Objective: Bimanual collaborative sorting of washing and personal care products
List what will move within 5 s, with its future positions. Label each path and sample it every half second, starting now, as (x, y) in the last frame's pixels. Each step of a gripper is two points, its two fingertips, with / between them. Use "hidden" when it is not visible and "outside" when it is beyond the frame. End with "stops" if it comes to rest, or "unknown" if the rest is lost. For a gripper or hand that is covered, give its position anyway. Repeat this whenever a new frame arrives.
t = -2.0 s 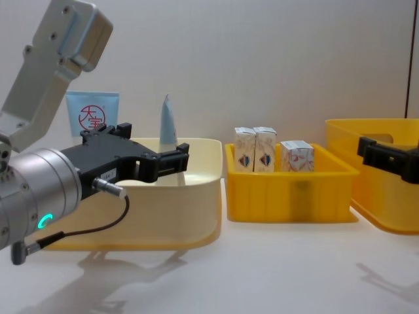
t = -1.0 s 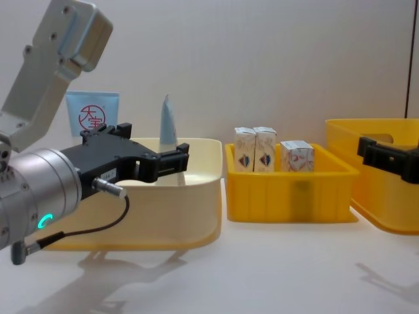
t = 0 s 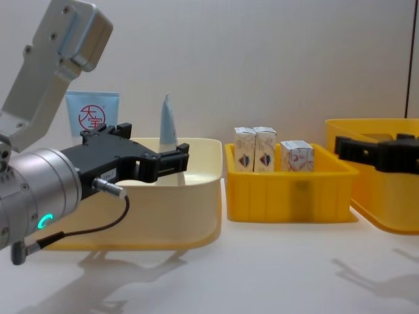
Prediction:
white patterned soap box: (298, 176) (298, 176) (298, 176) (298, 176) (298, 176) (298, 176) (298, 176) (297, 176) (296, 176) (298, 167) (307, 124)
right gripper: (339, 147)/(401, 141) (317, 131)/(376, 130) (299, 116)/(359, 119) (290, 99)/(353, 104) (283, 106)/(345, 110) (271, 121)/(331, 124) (263, 135)/(322, 138) (263, 149)/(317, 151) (272, 155)/(310, 154) (280, 147)/(309, 146) (290, 101)/(319, 101)

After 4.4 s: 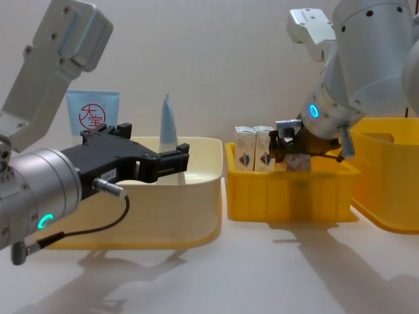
white patterned soap box: (296, 175) (305, 133) (315, 90) (353, 67) (410, 58) hidden hidden hidden hidden hidden hidden
left gripper: (125, 131)/(184, 156) (125, 131)/(184, 156) (125, 131)/(184, 156) (125, 131)/(184, 156) (125, 131)/(184, 156) (125, 131)/(184, 156) (125, 131)/(184, 156) (136, 116)/(192, 138) (147, 101)/(200, 120) (142, 109)/(193, 126) (136, 116)/(185, 133)
right gripper: (278, 156)/(307, 155) (288, 110)/(317, 110) (298, 65)/(326, 65) (335, 43)/(363, 43) (390, 36)/(418, 37) (416, 52)/(418, 52) stops

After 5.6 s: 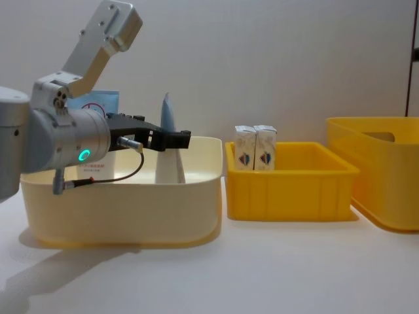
blue and white cleanser tube: (170, 156) (169, 156) (165, 155) (161, 146) (161, 107) (161, 68) (162, 37) (164, 12) (166, 2) (169, 2) (172, 3)
left gripper: (140, 123)/(187, 139) (149, 126)/(186, 140) (151, 127)/(180, 137) (152, 121)/(175, 128) (152, 83)/(174, 89) (151, 45)/(174, 50) outside outside outside outside outside
right gripper: (416, 55)/(418, 56) (416, 55)/(418, 56) (416, 55)/(418, 56) (416, 55)/(418, 56) (415, 54)/(418, 55) (415, 54)/(418, 54) (400, 48)/(418, 49) (377, 38)/(415, 39) (353, 35)/(401, 37) (330, 36)/(378, 39) (307, 37)/(355, 41)

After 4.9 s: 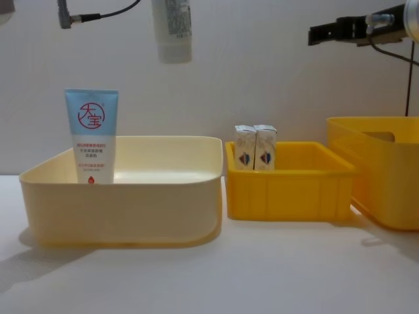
blue and white cleanser tube: (171, 3) (176, 3) (181, 4) (185, 4) (187, 5) (189, 5) (191, 6) stops
right gripper: (312, 37)/(359, 41) (290, 39)/(336, 43) (266, 43)/(309, 46) (228, 52)/(271, 52) (201, 60)/(243, 57) (189, 63)/(228, 60) (180, 64)/(216, 62) (170, 61)/(205, 59) (163, 57)/(196, 55) (164, 55)/(187, 53) (164, 54)/(182, 53)

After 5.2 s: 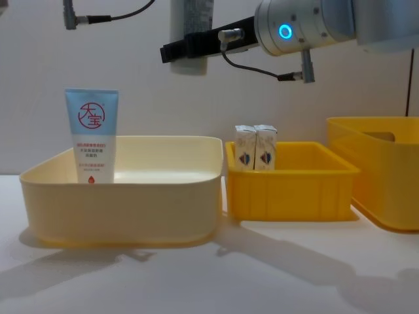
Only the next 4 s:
blue and white cleanser tube: (192, 8) (218, 5) (289, 2) (355, 0) (400, 15) (414, 37) (416, 47) (415, 64) (414, 77)
right gripper: (164, 54)/(182, 53) (191, 50)/(209, 49) (262, 38)/(280, 38) (329, 31)/(347, 32) (376, 56)/(393, 55) (393, 80)/(410, 79) (398, 90)/(414, 87) (402, 104)/(417, 100) (405, 114)/(418, 110)

